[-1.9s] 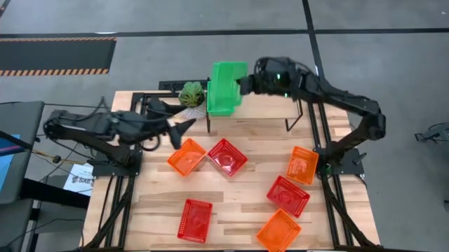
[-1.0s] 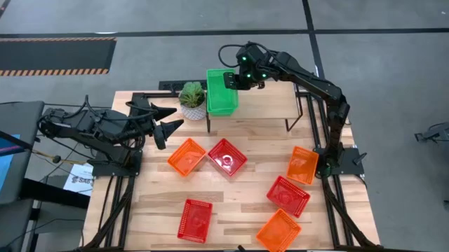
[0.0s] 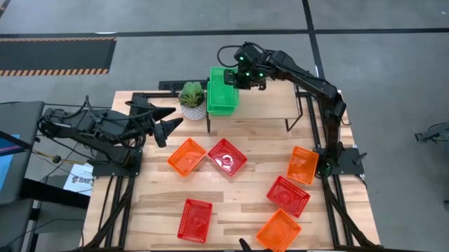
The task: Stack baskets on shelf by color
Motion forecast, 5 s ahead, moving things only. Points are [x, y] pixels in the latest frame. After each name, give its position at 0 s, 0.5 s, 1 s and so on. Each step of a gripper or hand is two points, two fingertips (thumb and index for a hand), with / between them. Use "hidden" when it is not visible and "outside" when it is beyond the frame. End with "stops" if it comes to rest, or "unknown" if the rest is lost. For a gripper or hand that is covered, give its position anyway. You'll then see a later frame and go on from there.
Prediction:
green plastic basket: [224, 87] [222, 86] [220, 86] [222, 88] [222, 88] [221, 90] [219, 92] [219, 93] stops
black-gloved hand: [241, 239]/[268, 250] [240, 239]/[267, 249] [239, 239]/[265, 248] [238, 239]/[264, 248] [237, 239]/[262, 247] [235, 238]/[261, 246] [235, 237]/[260, 245] [234, 234]/[259, 242] [233, 231]/[257, 236] [232, 228]/[254, 230] [229, 225]/[251, 226]
robot's right gripper: [233, 87]/[233, 87] [233, 87]/[234, 87] [230, 85]/[230, 85] [231, 87]/[231, 88] [229, 87]/[230, 87] [229, 91]/[229, 91] [228, 90]/[230, 91] [227, 89]/[232, 89] [226, 87]/[233, 88] [223, 68]/[229, 68] [219, 76]/[223, 76]

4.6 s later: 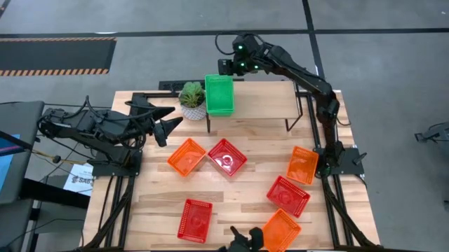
robot's left gripper: [174, 109]/[181, 118] [174, 109]/[181, 118] [174, 111]/[181, 120] [175, 118]/[181, 127] stops
robot's right gripper: [222, 71]/[228, 70] [219, 73]/[224, 73] [258, 100]/[262, 97] [254, 137]/[261, 132] [239, 150]/[246, 142] [236, 152]/[241, 145] [236, 151]/[239, 146] [235, 151]/[239, 147] [234, 151]/[238, 145] [235, 150]/[239, 145] [240, 156]/[244, 150]

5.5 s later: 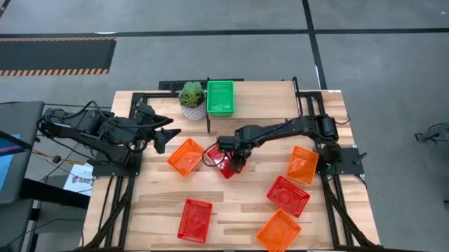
red plastic basket: [226, 159] [229, 163] [233, 167] [235, 169] [235, 169] [235, 169] [236, 169] [238, 167] [247, 144] [258, 105] [251, 95]
robot's right gripper: [240, 158]/[243, 151] [242, 165]/[244, 159] [251, 179]/[254, 173] [245, 166]/[253, 160] [259, 161]/[266, 159] [245, 160]/[250, 158] [242, 167]/[250, 163] [247, 168]/[247, 168] [252, 147]/[252, 147] [271, 102]/[271, 102] [260, 97]/[261, 98]

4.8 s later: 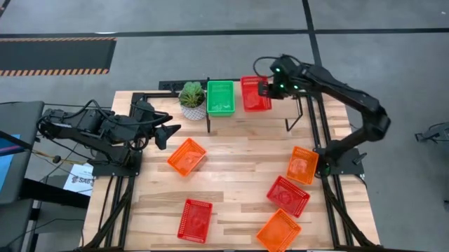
robot's right gripper: [265, 96]/[265, 97] [259, 99]/[260, 99] [259, 99]/[262, 100] [259, 96]/[266, 96] [283, 124]/[291, 121] [286, 184]/[293, 180] [297, 195]/[304, 189] [295, 194]/[301, 188] [294, 194]/[299, 188] [293, 191]/[299, 185] [293, 185]/[294, 184]

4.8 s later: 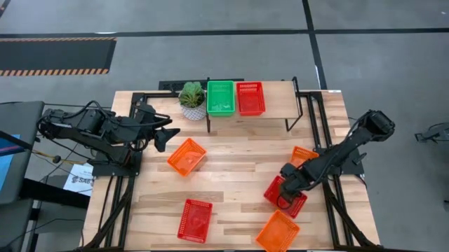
red plastic basket: [286, 197] [277, 184] [258, 159] [253, 134] [253, 111] [253, 87] [251, 91] [251, 92] [250, 94] stops
robot's left gripper: [171, 121]/[179, 129] [171, 121]/[179, 129] [171, 121]/[179, 129] [171, 121]/[179, 129] [171, 121]/[179, 129] [171, 121]/[179, 129] [171, 121]/[179, 129] [171, 121]/[179, 129] [171, 121]/[179, 129] [173, 125]/[179, 134] [168, 160]/[170, 170]
robot's right gripper: [292, 190]/[297, 184] [289, 179]/[289, 178] [266, 160]/[267, 160] [267, 92]/[267, 92] [260, 87]/[260, 87] [263, 89]/[263, 89] [260, 93]/[261, 94] [260, 94]/[262, 94] [259, 93]/[263, 94] [257, 83]/[262, 84] [254, 117]/[259, 115]

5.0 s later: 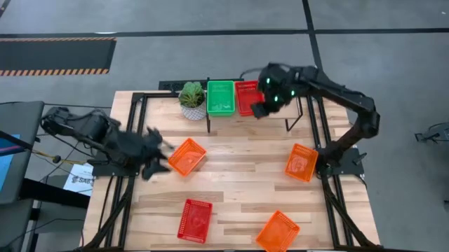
red plastic basket: [195, 220] [195, 220] [200, 218] [226, 207] [256, 194] [257, 193] [257, 194] [257, 194] [250, 193] [262, 130] [272, 87]
robot's left gripper: [168, 160]/[170, 170] [148, 206]/[151, 218] [164, 230]/[163, 245] [199, 208]/[197, 221] [234, 172]/[237, 181] [215, 180]/[213, 188] [185, 158]/[184, 169] [176, 156]/[175, 166] stops
robot's right gripper: [254, 117]/[259, 115] [253, 148]/[257, 144] [247, 157]/[251, 153] [249, 162]/[253, 157] [271, 174]/[276, 170] [261, 188]/[262, 181] [250, 184]/[245, 175] [251, 189]/[246, 181] [248, 182]/[248, 181] [274, 118]/[274, 117] [276, 88]/[276, 88]

